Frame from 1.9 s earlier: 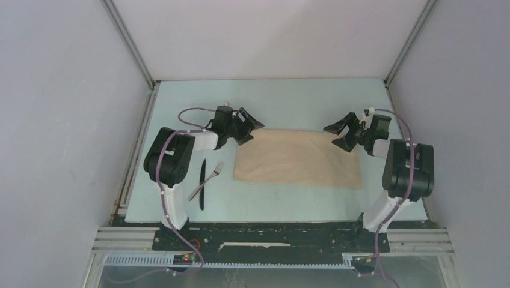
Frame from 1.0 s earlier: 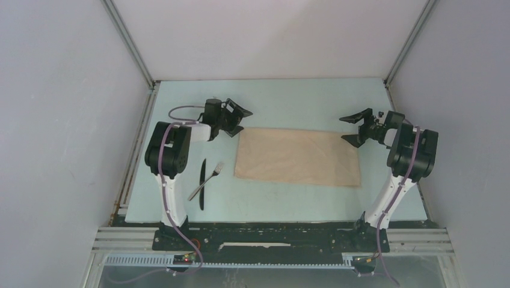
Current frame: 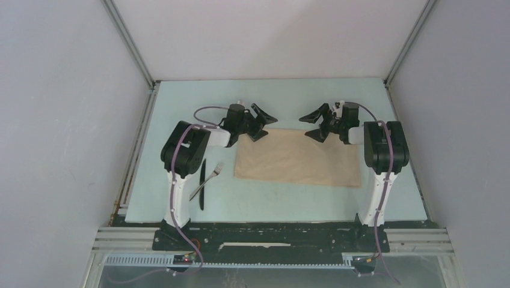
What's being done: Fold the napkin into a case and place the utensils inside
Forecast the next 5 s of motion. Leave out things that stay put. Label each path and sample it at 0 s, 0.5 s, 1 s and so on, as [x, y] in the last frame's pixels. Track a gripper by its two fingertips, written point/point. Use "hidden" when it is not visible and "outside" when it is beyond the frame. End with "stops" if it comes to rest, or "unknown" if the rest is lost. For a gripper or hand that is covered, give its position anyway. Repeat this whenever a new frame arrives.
beige cloth napkin: [298, 157] [298, 157] [298, 157] [298, 157] [302, 157] [311, 157] [311, 157] [296, 157] [289, 157] stops
robot's left gripper: [268, 132]/[276, 120] [262, 132]/[275, 120] [254, 149]/[270, 144] [252, 151]/[267, 147] [250, 152]/[265, 147] [250, 152]/[265, 147] [248, 151]/[263, 145] [245, 148]/[261, 143] [241, 148]/[256, 142] stops
robot's right gripper: [301, 119]/[306, 132] [335, 120]/[350, 132] [347, 157]/[362, 164] [346, 163]/[361, 167] [348, 165]/[350, 165] [365, 165]/[365, 165] [350, 159]/[350, 159] [295, 155]/[295, 155] [276, 158]/[276, 158] [272, 157]/[272, 157] [271, 157]/[271, 157]

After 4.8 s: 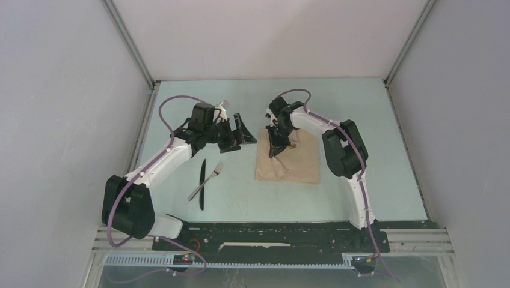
robot's left gripper: [241, 147]/[256, 141] [241, 147]/[256, 141] [241, 147]/[256, 140] [241, 147]/[256, 140] [241, 147]/[256, 141] [252, 168]/[266, 165] [253, 173]/[260, 171] [255, 174]/[258, 173] [258, 175]/[258, 175] stops
robot's right gripper: [271, 157]/[271, 157] [271, 156]/[271, 156] [269, 156]/[269, 156] [263, 156]/[271, 156] [280, 151]/[291, 155] [290, 148]/[300, 154] [293, 147]/[300, 152] [294, 150]/[295, 152] [279, 134]/[279, 134] [267, 129]/[267, 129] [264, 129]/[265, 129]

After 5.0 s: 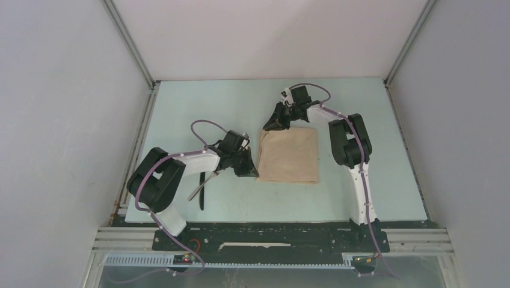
robot's left gripper: [259, 175]/[259, 175] [256, 176]/[259, 175] [267, 145]/[279, 141] [277, 133]/[287, 129] [266, 132]/[277, 128] [253, 132]/[265, 131] [256, 127]/[263, 126] [258, 130]/[260, 130] [260, 130]/[260, 130] [256, 130]/[256, 130] [253, 134]/[253, 134]
robot's right gripper: [264, 128]/[265, 129] [259, 106]/[266, 112] [294, 160]/[302, 165] [304, 180]/[310, 184] [303, 170]/[310, 175] stops

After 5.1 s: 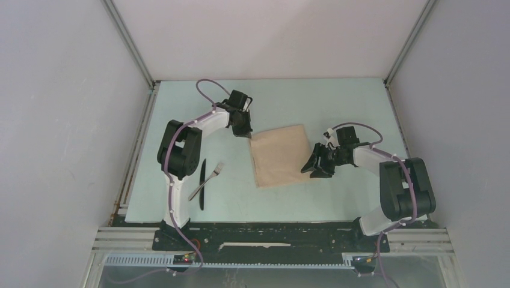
robot's left gripper: [250, 136]/[250, 136] [249, 135]/[249, 135] [244, 137]/[244, 137] [234, 135]/[244, 133] [247, 144]/[255, 141] [252, 136]/[260, 132] [239, 136]/[249, 130] [257, 141]/[265, 135] [247, 140]/[254, 133] [247, 139]/[255, 133] [255, 157]/[264, 152]
robot's right gripper: [301, 171]/[309, 176] [303, 169]/[310, 174] [303, 168]/[310, 174] [302, 165]/[311, 171] [301, 165]/[311, 172] [275, 126]/[284, 135] [271, 121]/[277, 131] [270, 122]/[276, 132] [280, 118]/[285, 130] [308, 114]/[313, 127] [296, 139]/[301, 150]

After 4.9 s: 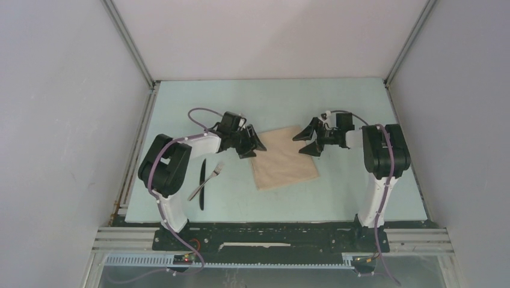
beige cloth napkin: [281, 157] [281, 157] [280, 158] [280, 158] [280, 158] [285, 160] [301, 172] [300, 177] [293, 171] stops
robot's left gripper: [256, 154]/[265, 149] [249, 158]/[259, 153] [262, 179]/[272, 176] [255, 165]/[267, 162] [246, 163]/[253, 161] [256, 166]/[256, 166] [293, 199]/[294, 198] [263, 184]/[273, 181] [253, 182]/[264, 180] [280, 194]/[283, 194] [275, 201]/[277, 201]
robot's right gripper: [294, 139]/[300, 150] [308, 139]/[317, 150] [301, 161]/[309, 173] [304, 164]/[317, 172] [310, 168]/[323, 177] [314, 172]/[326, 183] [324, 163]/[334, 176] [322, 156]/[332, 165] [305, 128]/[322, 134] [330, 178]/[339, 185] [329, 183]/[335, 189]

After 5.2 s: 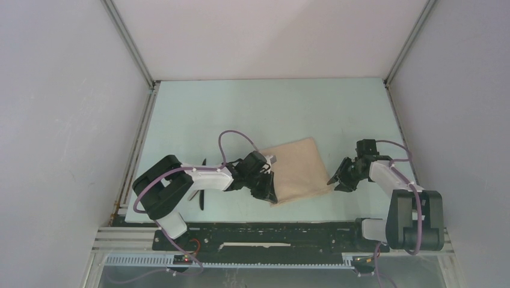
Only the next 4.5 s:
robot's left gripper: [275, 201]/[277, 201] [275, 201]/[276, 201] [274, 201]/[275, 201] [272, 202]/[274, 202] [269, 200]/[276, 200] [239, 182]/[251, 181] [230, 185]/[243, 183] [231, 187]/[244, 184] [247, 175]/[259, 173] [265, 155]/[266, 155]
robot's right gripper: [328, 184]/[334, 188] [328, 182]/[333, 187] [329, 184]/[329, 184] [319, 176]/[319, 176] [289, 169]/[289, 169] [263, 160]/[263, 160] [259, 153]/[259, 153] [260, 154]/[260, 154] [266, 142]/[276, 145] [286, 129]/[293, 135]

